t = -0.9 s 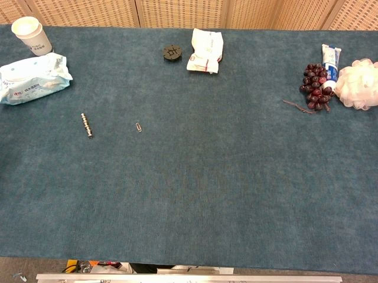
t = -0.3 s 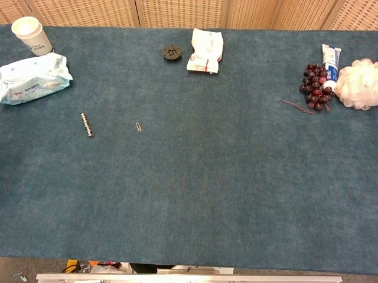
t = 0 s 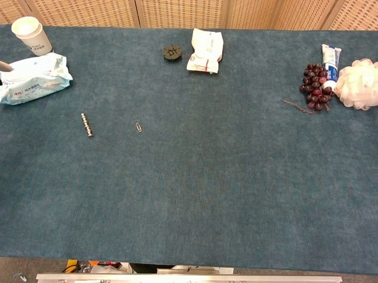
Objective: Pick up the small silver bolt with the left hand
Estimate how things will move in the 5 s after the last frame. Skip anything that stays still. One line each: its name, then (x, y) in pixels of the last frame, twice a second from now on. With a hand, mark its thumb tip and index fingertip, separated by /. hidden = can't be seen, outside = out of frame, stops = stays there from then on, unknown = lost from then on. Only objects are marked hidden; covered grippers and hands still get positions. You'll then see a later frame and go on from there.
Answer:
small silver bolt: (87, 126) (87, 126) (87, 126) (87, 126) (87, 126) (87, 126) (84, 127) (78, 132) (77, 133) (74, 135) (72, 137)
left robot hand: (0, 109)/(12, 69) (37, 111)/(64, 80) (58, 116)/(80, 99) (63, 119)/(81, 107) (70, 122)/(85, 113) (73, 123)/(89, 113) (66, 128)/(80, 119) (52, 133)/(66, 124) (58, 133)/(73, 122) (54, 138)/(69, 129) (54, 135)/(65, 125)

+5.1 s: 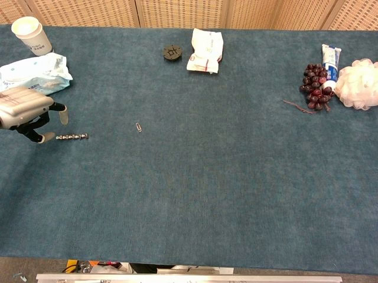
small silver bolt: (72, 137) (72, 137) (72, 137) (72, 136) (73, 134) (74, 135) (74, 135) (76, 134) (76, 133) (76, 122) (98, 116)
left robot hand: (54, 134)/(64, 123) (61, 139)/(65, 131) (64, 138)/(66, 131) (65, 136)/(66, 129) (67, 134)/(68, 127) (68, 137)/(69, 130) (68, 138)/(69, 132) (70, 137)/(69, 132) (71, 137)/(70, 132) (71, 126)/(70, 121) (92, 119)/(92, 114)

